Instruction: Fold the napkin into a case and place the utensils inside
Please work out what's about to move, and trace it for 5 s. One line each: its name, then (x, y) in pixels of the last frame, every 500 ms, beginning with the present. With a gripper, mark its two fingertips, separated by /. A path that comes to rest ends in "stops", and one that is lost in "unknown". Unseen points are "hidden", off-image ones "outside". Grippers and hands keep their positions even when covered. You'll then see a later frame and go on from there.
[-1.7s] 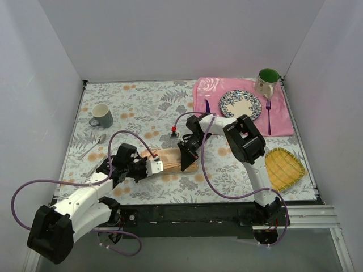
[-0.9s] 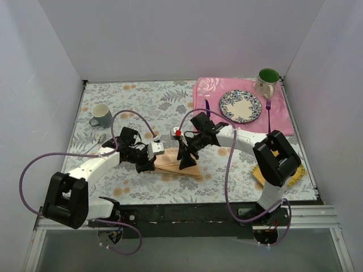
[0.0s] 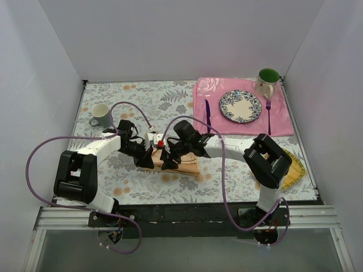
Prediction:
orange cloth napkin: (173, 163) (173, 162) (173, 162) (172, 161) (172, 160) (173, 158) (174, 157) (175, 155) stops
robot's left gripper: (154, 166)/(154, 167) (154, 166)/(154, 166) (154, 165)/(154, 166) (153, 161)/(154, 165) (148, 145)/(151, 149) (151, 153)/(153, 157) (148, 156)/(150, 160) (149, 155)/(151, 159) (148, 145)/(153, 154) (153, 153)/(158, 159) (156, 152)/(156, 153)
robot's right gripper: (161, 169)/(160, 160) (166, 175)/(165, 166) (164, 172)/(164, 164) (162, 168)/(162, 168) (165, 166)/(165, 166) (166, 166)/(166, 166) (169, 163)/(169, 163) (173, 163)/(173, 163) (173, 163)/(173, 163) (172, 161)/(172, 161) (170, 160)/(170, 160)

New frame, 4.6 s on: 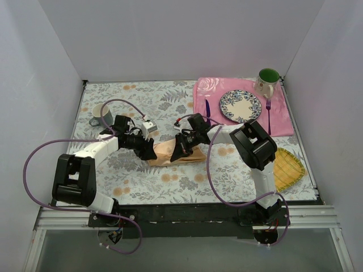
orange cloth napkin: (176, 153) (175, 152) (177, 154) (178, 154) (178, 153) (178, 152) (179, 152) (179, 152) (174, 151) (166, 159) (163, 164)
robot's left gripper: (154, 152)/(157, 157) (156, 152)/(156, 152) (156, 152)/(157, 153) (156, 150)/(157, 150) (156, 148)/(157, 149) (153, 141)/(157, 145) (155, 150)/(158, 154) (156, 151)/(158, 153) (151, 148)/(152, 150) (148, 140)/(152, 143) (148, 141)/(152, 144)
robot's right gripper: (171, 160)/(171, 160) (170, 159)/(170, 159) (165, 152)/(167, 152) (162, 152)/(165, 151) (161, 148)/(161, 148) (163, 149)/(163, 149) (163, 149)/(163, 149) (162, 148)/(164, 148) (176, 136)/(176, 136) (176, 156)/(176, 156) (166, 150)/(166, 149)

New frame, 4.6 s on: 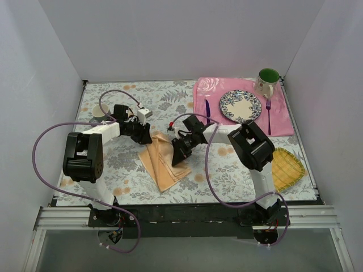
orange cloth napkin: (163, 162) (163, 165) (163, 167) (158, 164) stops
robot's left gripper: (148, 139)/(152, 142) (148, 140)/(153, 143) (150, 151)/(155, 152) (153, 145)/(158, 146) (150, 142)/(156, 146) (155, 143)/(160, 148) (156, 147)/(158, 148) (159, 147)/(160, 148) (163, 146)/(164, 147) stops
robot's right gripper: (172, 165)/(172, 165) (169, 145)/(170, 144) (174, 165)/(174, 164) (163, 170)/(163, 170) (163, 145)/(164, 144) (168, 150)/(168, 150) (169, 153)/(169, 152) (169, 151)/(169, 151) (168, 152)/(169, 152) (169, 148)/(170, 148) (166, 140)/(168, 140)

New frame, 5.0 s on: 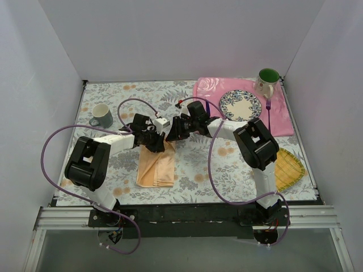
robot's right gripper: (166, 140)/(168, 140) (168, 134)/(171, 133) (168, 142)/(170, 140) (169, 141)/(171, 139) (168, 147)/(172, 142) (170, 143)/(175, 134) (170, 142)/(174, 134) (170, 148)/(174, 140) (170, 146)/(174, 138) (171, 140)/(171, 140) (170, 140)/(170, 140)

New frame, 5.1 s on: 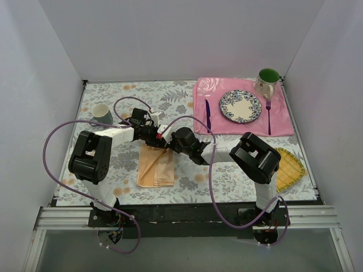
robot's left gripper: (166, 147)/(167, 147) (166, 150)/(169, 150) (152, 139)/(158, 142) (135, 149)/(142, 148) (142, 146)/(145, 144) (147, 144)/(148, 144) (159, 150)/(160, 150) (161, 151)/(164, 151) (160, 149)/(164, 148) (156, 144)/(160, 144) (158, 146)/(159, 146)

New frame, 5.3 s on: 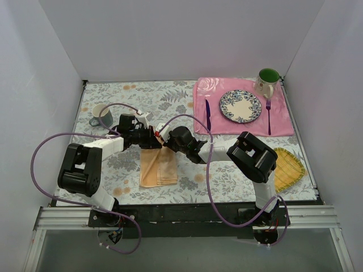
robot's left gripper: (162, 146)/(162, 146) (164, 150)/(166, 149) (164, 149)/(170, 150) (163, 148)/(165, 148) (163, 146)/(164, 145) (166, 142)/(168, 141) (163, 136)/(166, 134) (166, 146)/(167, 145) (169, 143)/(170, 143) (168, 141)/(168, 140) (170, 140)/(170, 139)

